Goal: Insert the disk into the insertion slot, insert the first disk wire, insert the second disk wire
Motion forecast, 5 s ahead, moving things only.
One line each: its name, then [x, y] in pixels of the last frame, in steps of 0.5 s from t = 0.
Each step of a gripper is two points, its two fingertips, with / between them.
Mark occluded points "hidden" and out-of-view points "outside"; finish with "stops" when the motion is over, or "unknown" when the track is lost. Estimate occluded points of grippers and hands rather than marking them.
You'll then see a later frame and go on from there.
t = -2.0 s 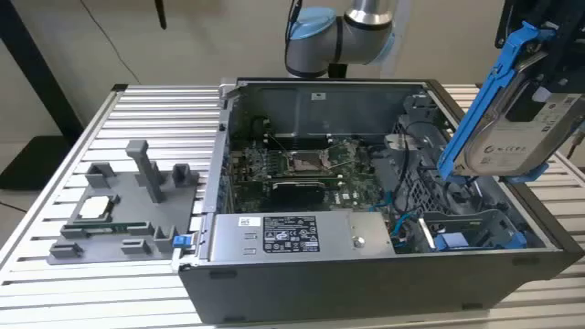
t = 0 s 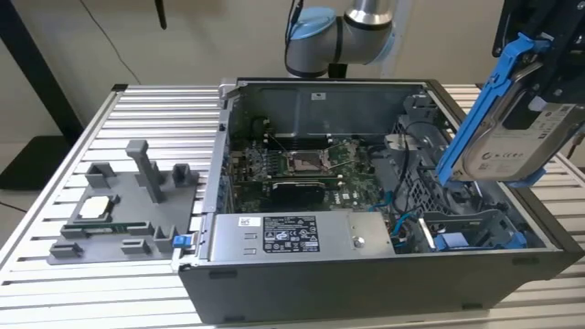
hard disk in blue caddy: [514, 121] [513, 129] [513, 137] [512, 144] [509, 152] [506, 160] [502, 168] [498, 175] [494, 181] [491, 184] [488, 187]
gripper: [505, 118]/[505, 118] [504, 125]/[504, 125] [504, 133]/[504, 133] [504, 140]/[504, 140] [502, 148]/[502, 148] [499, 156]/[499, 156] [495, 162]/[495, 162] [492, 169]/[492, 169] [489, 174]/[489, 174] [486, 176]/[486, 176] [484, 179]/[484, 179]

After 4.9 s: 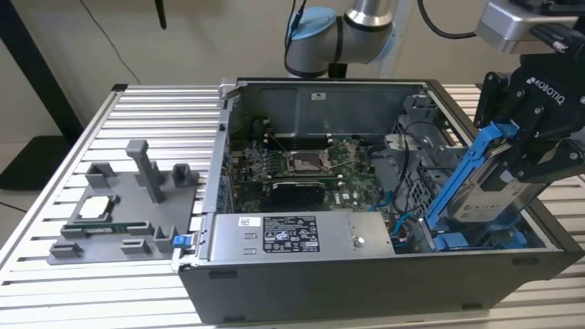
hard disk in blue caddy: [489, 186] [486, 190] [484, 194] [481, 198] [478, 202] [477, 204] [476, 206] [459, 235] [453, 244] stops
gripper: [484, 178]/[484, 178] [482, 181]/[482, 181] [479, 184]/[479, 184] [476, 190]/[476, 190] [473, 195]/[473, 195] [472, 196]/[472, 196] [472, 196]/[472, 196] [460, 163]/[498, 220] [460, 163]/[498, 220] [463, 159]/[501, 216] [464, 155]/[503, 212]

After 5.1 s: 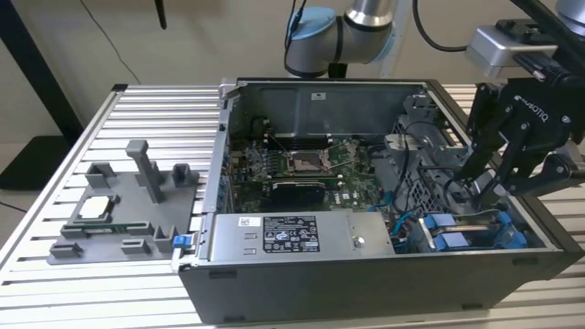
gripper: [464, 154]/[503, 211] [462, 149]/[499, 205] [460, 145]/[496, 200] [458, 143]/[493, 197] [455, 140]/[489, 192] [454, 140]/[488, 192] stops

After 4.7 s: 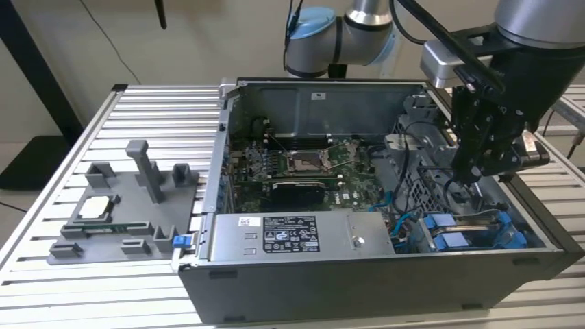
black disk wire with connector: [446, 169] [446, 168] [446, 168] [446, 168] [449, 170] [452, 170] [456, 170] [461, 169] [465, 169] [469, 170] [470, 171]
gripper: [451, 142]/[485, 194] [455, 154]/[475, 185] [462, 173]/[462, 173] [462, 173]/[462, 173] [464, 174]/[464, 174] [469, 178]/[469, 178] [476, 180]/[476, 180] [484, 183]/[484, 183] [492, 187]/[492, 187] [496, 190]/[496, 190] [497, 194]/[497, 194]

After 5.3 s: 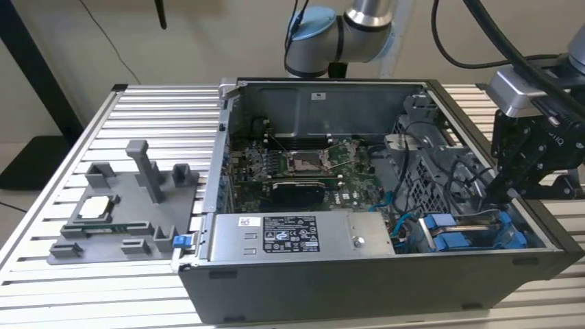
gripper: [497, 196]/[497, 196] [496, 196]/[496, 196] [496, 199]/[496, 199] [494, 202]/[494, 202] [492, 204]/[492, 204] [491, 205]/[491, 205] [490, 207]/[490, 207] [488, 209]/[488, 209] stops

